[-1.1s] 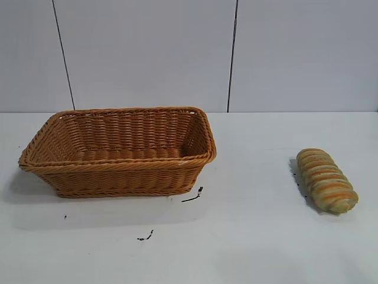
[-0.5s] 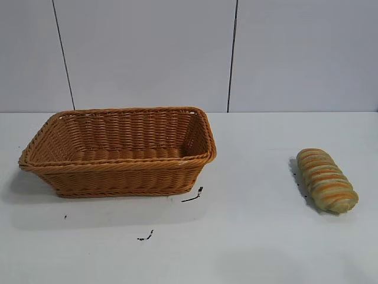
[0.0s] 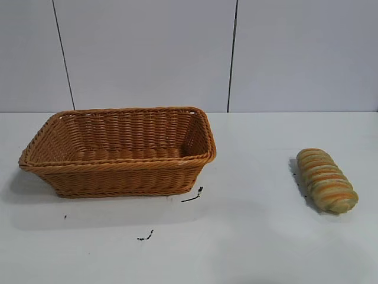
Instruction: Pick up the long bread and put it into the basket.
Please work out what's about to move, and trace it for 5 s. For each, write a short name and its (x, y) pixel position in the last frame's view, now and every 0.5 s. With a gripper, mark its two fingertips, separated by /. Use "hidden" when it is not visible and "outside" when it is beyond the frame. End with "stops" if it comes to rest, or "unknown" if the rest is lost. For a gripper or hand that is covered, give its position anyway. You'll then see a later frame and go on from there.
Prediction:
long striped bread: (327, 180) (327, 180) (327, 180) (327, 180) (327, 175) (328, 138) (330, 102) (273, 71) (178, 67) (117, 99) (118, 134)
black robot gripper: outside outside (328, 126)/(377, 124) (304, 163)/(361, 162) (298, 176)/(351, 173) (305, 141)/(347, 136) (312, 107)/(343, 99) (260, 79)/(284, 69) (170, 79)/(187, 68) (114, 114)/(123, 102) (118, 147)/(126, 135)

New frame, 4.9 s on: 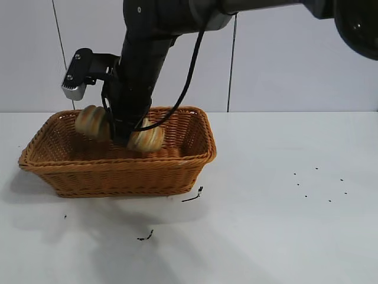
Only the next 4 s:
long striped bread: (120, 129) (109, 159) stops
black robot gripper: (119, 146)/(126, 133) (111, 158)/(125, 145) (105, 95)/(144, 69) (184, 68)/(230, 62) (258, 64)/(297, 60) (309, 56)/(341, 53) (353, 49)/(377, 46) outside outside

